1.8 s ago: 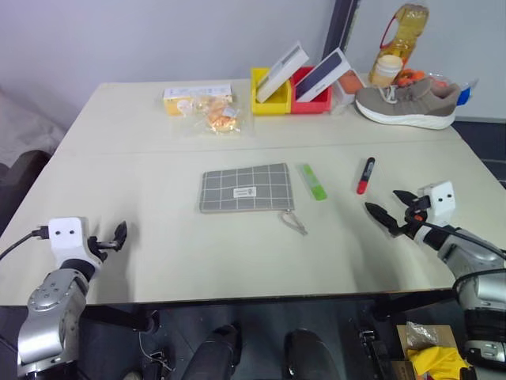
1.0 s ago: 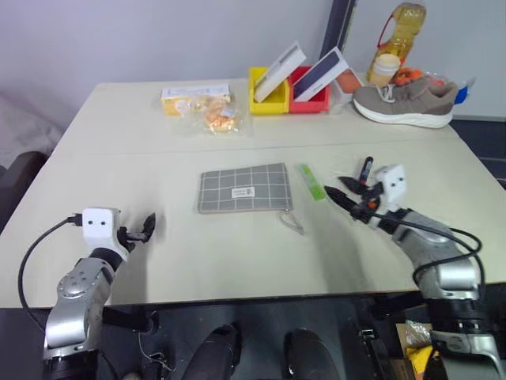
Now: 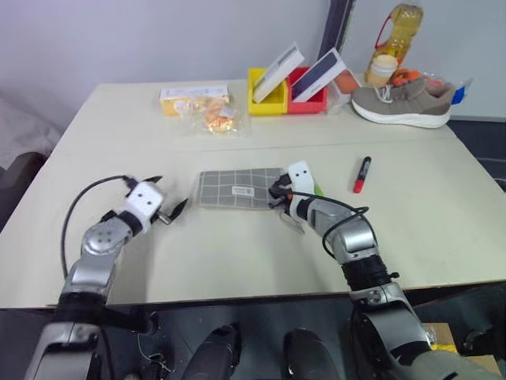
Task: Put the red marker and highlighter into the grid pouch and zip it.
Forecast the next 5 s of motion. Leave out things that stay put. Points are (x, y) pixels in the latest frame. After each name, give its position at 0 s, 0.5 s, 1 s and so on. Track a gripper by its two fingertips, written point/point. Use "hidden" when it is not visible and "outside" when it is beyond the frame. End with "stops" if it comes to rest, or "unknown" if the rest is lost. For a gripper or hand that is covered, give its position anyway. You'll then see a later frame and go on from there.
gray grid pouch: (244, 189) (241, 189) (238, 188) (232, 184) (227, 180) (234, 182) (240, 182) (237, 179) (233, 173) (233, 164) (236, 161)
green highlighter: (313, 181) hidden hidden hidden (304, 180) hidden (306, 180) (309, 180) (310, 180) (302, 174) (290, 174)
left gripper: (163, 176)/(188, 198) (179, 182)/(192, 200) (194, 188)/(196, 203) (199, 194)/(197, 204) (194, 199)/(198, 204) (203, 201)/(206, 206) (209, 202)/(212, 206) (204, 198)/(208, 202) (200, 194)/(204, 199) (200, 188)/(204, 192) (203, 185)/(207, 189)
right gripper: (268, 189)/(270, 197) (269, 188)/(272, 195) (270, 187)/(273, 193) (283, 184)/(275, 194) (289, 182)/(270, 193) (263, 187)/(255, 193) (244, 196)/(241, 202) (266, 189)/(253, 205) (298, 182)/(286, 196) (311, 175)/(301, 185) (301, 176)/(291, 186)

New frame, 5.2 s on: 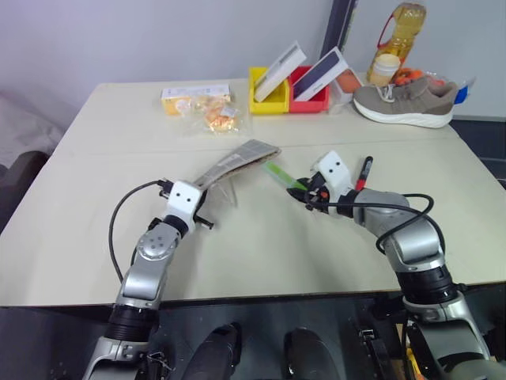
gray grid pouch: (238, 162) (239, 161) (239, 165) (248, 182) (255, 194) (254, 187) (254, 179) (253, 177) (252, 177) (256, 182) (263, 187)
green highlighter: (285, 177) (283, 176) (281, 174) (275, 194) (275, 207) (270, 197) (265, 186) (263, 181) (263, 181) (266, 185) (274, 189)
black marker with red cap: (363, 174) (363, 174) (363, 174) (363, 174) (363, 174) (360, 172) (356, 170) (341, 174) (301, 190) (283, 196) (280, 194)
left gripper: (204, 185)/(208, 189) (206, 187)/(210, 191) (206, 188)/(211, 192) (218, 198)/(219, 203) (228, 205)/(226, 212) (226, 200)/(226, 207) (224, 195)/(226, 201) (222, 193)/(225, 199) (221, 192)/(224, 198) (225, 193)/(228, 200) (234, 196)/(236, 203)
right gripper: (296, 179)/(285, 189) (293, 179)/(283, 188) (292, 177)/(283, 187) (283, 189)/(274, 206) (280, 192)/(266, 224) (312, 182)/(302, 205) (344, 173)/(339, 186) (345, 174)/(340, 184) (313, 190)/(308, 200) (298, 196)/(293, 206) (293, 190)/(287, 205)

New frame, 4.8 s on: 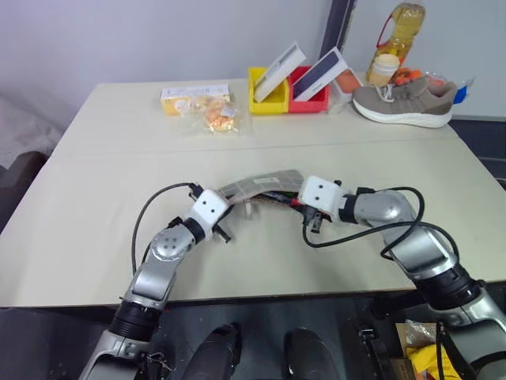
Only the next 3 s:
gray grid pouch: (262, 188) (264, 185) (297, 171) (288, 171) (274, 173) (267, 176) (259, 191)
green highlighter: (270, 192) (278, 183) hidden hidden hidden hidden hidden
black marker with red cap: (279, 197) (281, 188) (300, 169) hidden hidden hidden hidden
left gripper: (234, 196)/(235, 203) (235, 197)/(238, 203) (259, 180)/(259, 183) (252, 176)/(254, 179) (241, 174)/(244, 177) (224, 178)/(231, 183) (180, 213)/(206, 224)
right gripper: (294, 198)/(289, 206) (290, 177)/(282, 203) (279, 191)/(266, 214) (276, 179)/(274, 195) (291, 177)/(292, 182) (334, 180)/(329, 184) (342, 199)/(325, 220)

